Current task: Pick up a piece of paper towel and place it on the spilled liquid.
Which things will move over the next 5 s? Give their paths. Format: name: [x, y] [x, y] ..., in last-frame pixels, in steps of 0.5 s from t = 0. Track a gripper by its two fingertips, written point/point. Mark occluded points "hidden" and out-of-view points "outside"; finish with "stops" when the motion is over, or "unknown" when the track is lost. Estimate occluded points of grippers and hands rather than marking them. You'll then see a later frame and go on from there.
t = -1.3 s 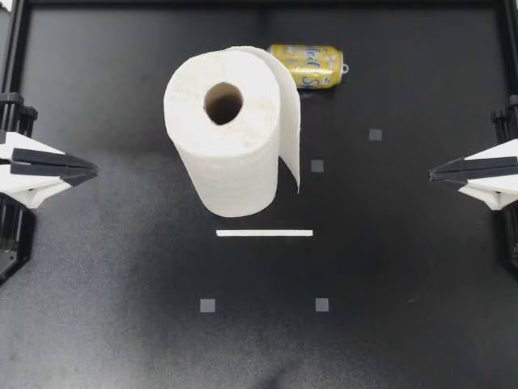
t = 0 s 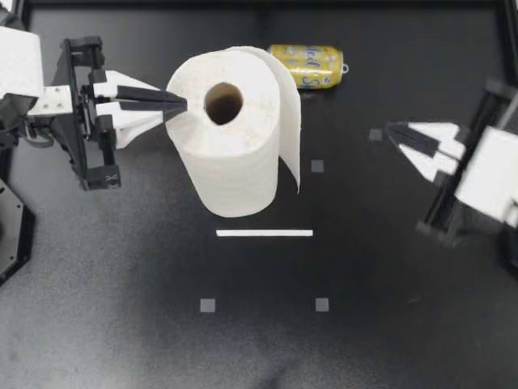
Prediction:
white paper towel sheet: [285, 112] [285, 112] [285, 112] [290, 109] [290, 108] [285, 118] [318, 122] [351, 126] [369, 119] [374, 102] [378, 91]
left gripper: [186, 101]/[186, 107] [185, 101]/[185, 106] [186, 101]/[186, 107] [187, 101]/[187, 107] [188, 101]/[188, 107] [189, 102]/[189, 108] [191, 99]/[191, 105] [193, 96]/[193, 102] stops
right gripper: [385, 130]/[388, 125] [338, 169]/[354, 148] [297, 164]/[329, 132] [287, 122]/[325, 94] [283, 105]/[312, 92] [292, 107]/[295, 102] [341, 102]/[345, 98] [391, 98]/[395, 93] [409, 85]/[413, 81] [402, 66]/[405, 62] [390, 53]/[393, 49]

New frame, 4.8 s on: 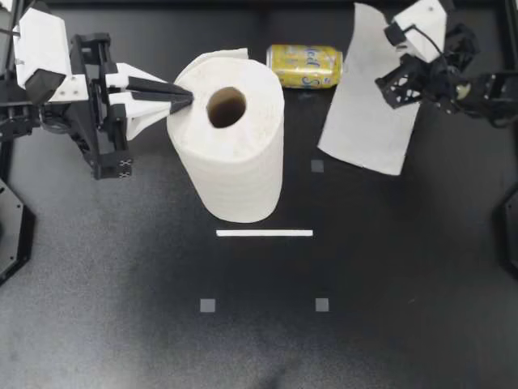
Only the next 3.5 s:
left gripper: [193, 95]/[193, 100] [191, 95]/[191, 100] [190, 95]/[190, 100] [189, 94]/[189, 100] [187, 91]/[187, 97] [174, 90]/[174, 97] [160, 125]/[160, 132] [164, 137]/[164, 144]
right gripper: [393, 53]/[397, 49] [390, 48]/[393, 43] [387, 41]/[394, 33] [381, 34]/[396, 22] [369, 48]/[391, 28] [355, 108]/[368, 78] [373, 163]/[372, 151] [379, 167]/[379, 158]

